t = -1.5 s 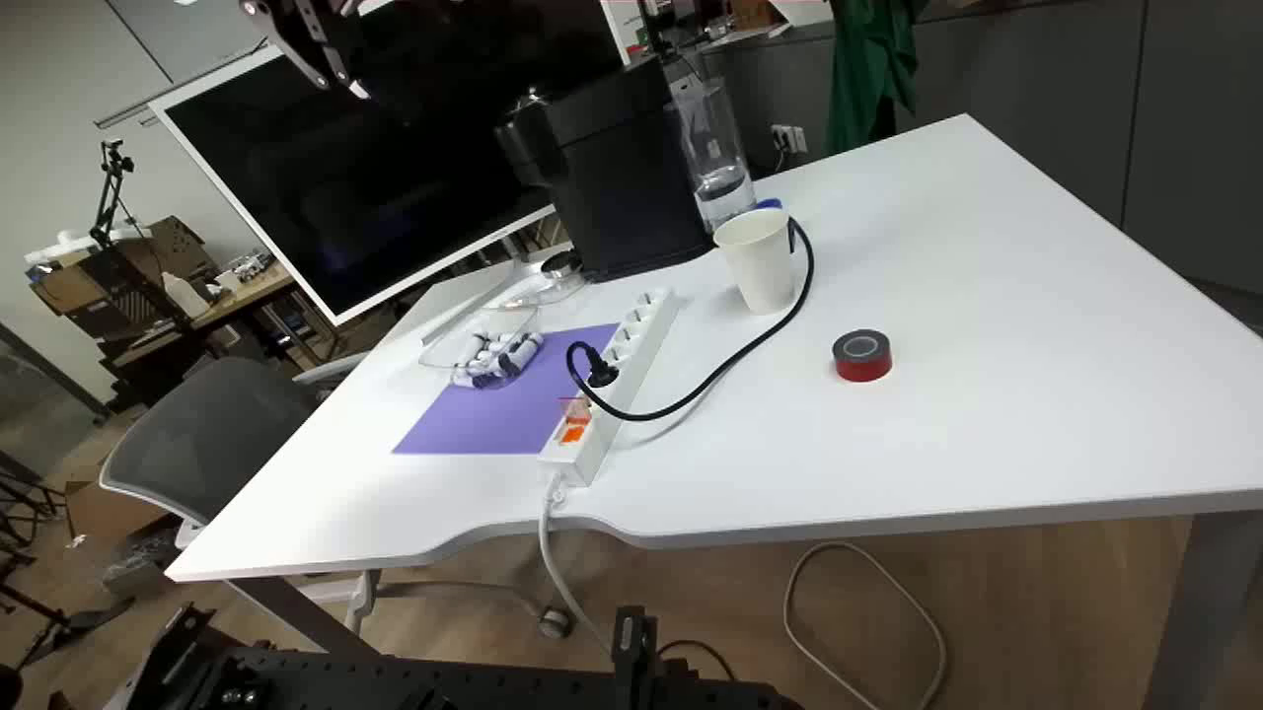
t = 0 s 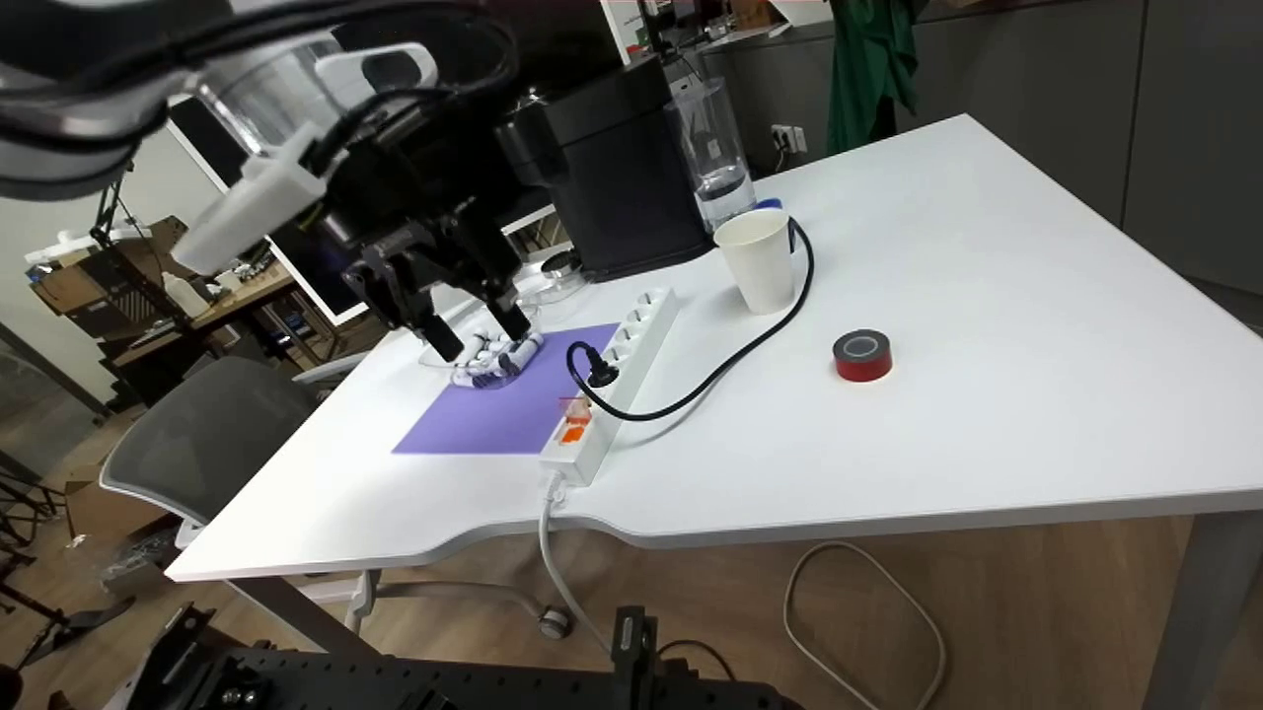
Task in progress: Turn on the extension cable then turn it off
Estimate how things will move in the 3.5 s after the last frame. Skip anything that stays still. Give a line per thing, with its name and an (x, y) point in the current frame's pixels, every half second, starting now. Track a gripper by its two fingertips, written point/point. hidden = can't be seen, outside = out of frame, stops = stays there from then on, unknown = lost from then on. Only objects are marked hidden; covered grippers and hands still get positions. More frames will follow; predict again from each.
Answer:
gripper: (523, 330)/(460, 352) (540, 418)/(516, 423) (542, 453)/(541, 453) (545, 446)/(545, 446) (576, 429)/(575, 429) stops

